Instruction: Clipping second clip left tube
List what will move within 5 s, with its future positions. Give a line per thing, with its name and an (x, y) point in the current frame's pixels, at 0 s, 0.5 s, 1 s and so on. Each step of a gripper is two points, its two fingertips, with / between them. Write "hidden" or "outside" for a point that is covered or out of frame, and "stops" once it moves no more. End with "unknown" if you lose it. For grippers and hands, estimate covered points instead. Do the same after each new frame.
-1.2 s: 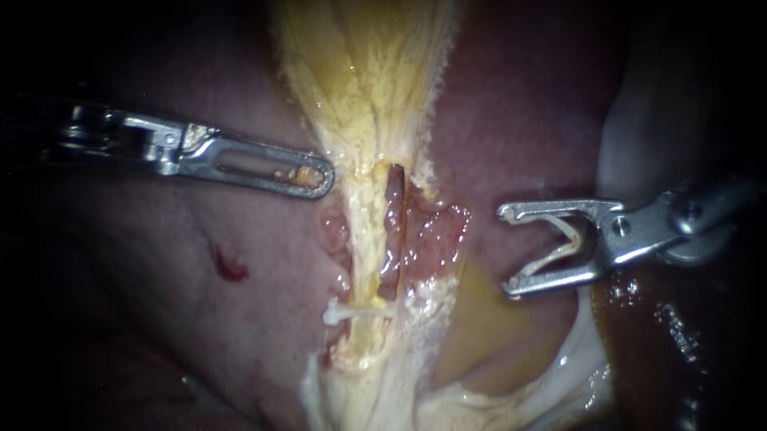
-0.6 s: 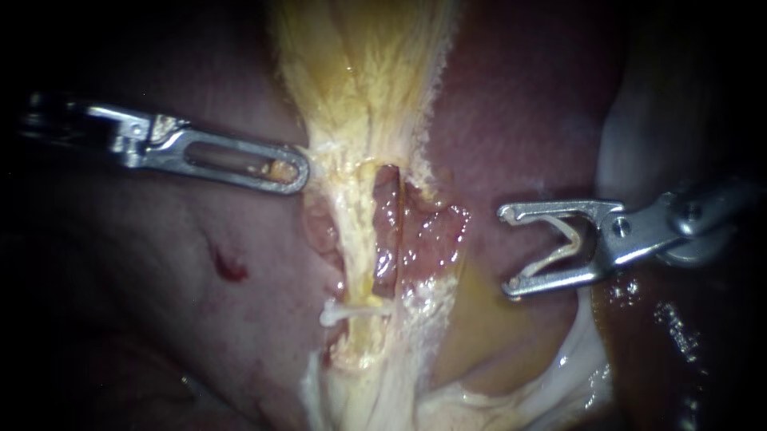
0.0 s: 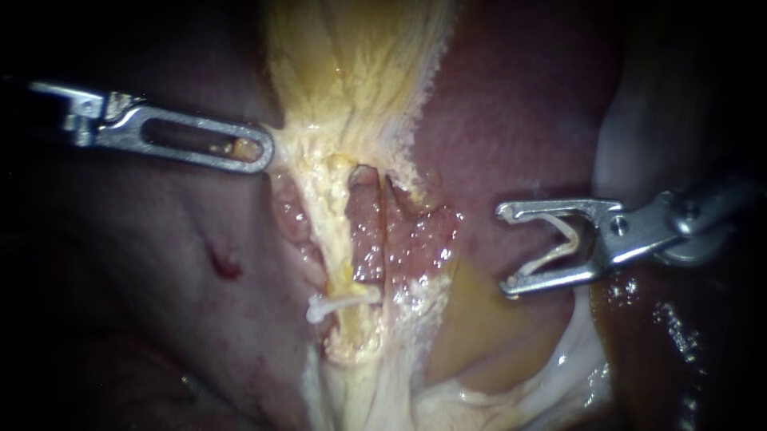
white plastic clip: (544, 244) (485, 258) (409, 285) (397, 284) (392, 281) (367, 298) (348, 304) (334, 321) (331, 337) (329, 353) (330, 357)
white locked clip: (342, 303) (343, 305) (345, 306) (346, 306) (346, 306) (340, 310) (337, 311) (327, 322) (325, 331) (322, 344) (325, 349)
yellow gallbladder with duct: (350, 117) (352, 119) (354, 121) (354, 121) (354, 122) (354, 123) (352, 123) (351, 126) (351, 129) stops
left gripper: (273, 150)/(270, 154) (274, 154)/(272, 159) (279, 157)/(276, 162) (279, 160)/(276, 164) (279, 162)/(276, 166) stops
right gripper: (497, 212)/(501, 289) (442, 226)/(443, 302) (370, 257)/(367, 328) (361, 258)/(358, 324) (360, 256)/(357, 317) (337, 268)/(326, 335) (315, 278)/(307, 340) (289, 300)/(295, 358) (279, 315)/(294, 378) (275, 329)/(293, 395) (278, 337)/(294, 392)

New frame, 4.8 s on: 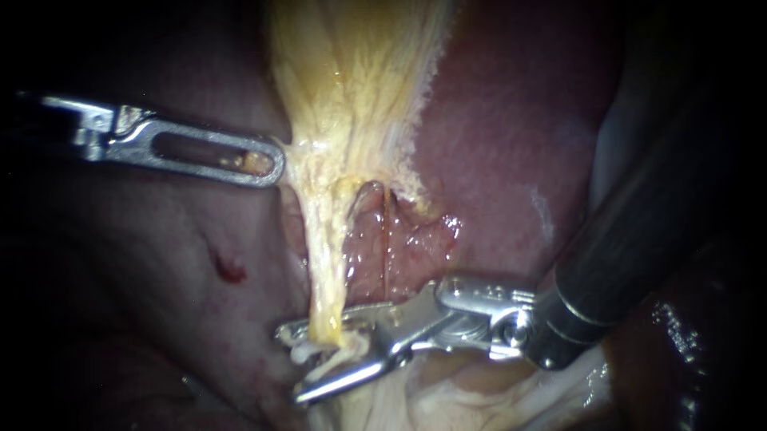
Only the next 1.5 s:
right gripper: (277, 332)/(296, 397) (279, 345)/(291, 385) (279, 351)/(287, 377) (278, 357)/(284, 371)

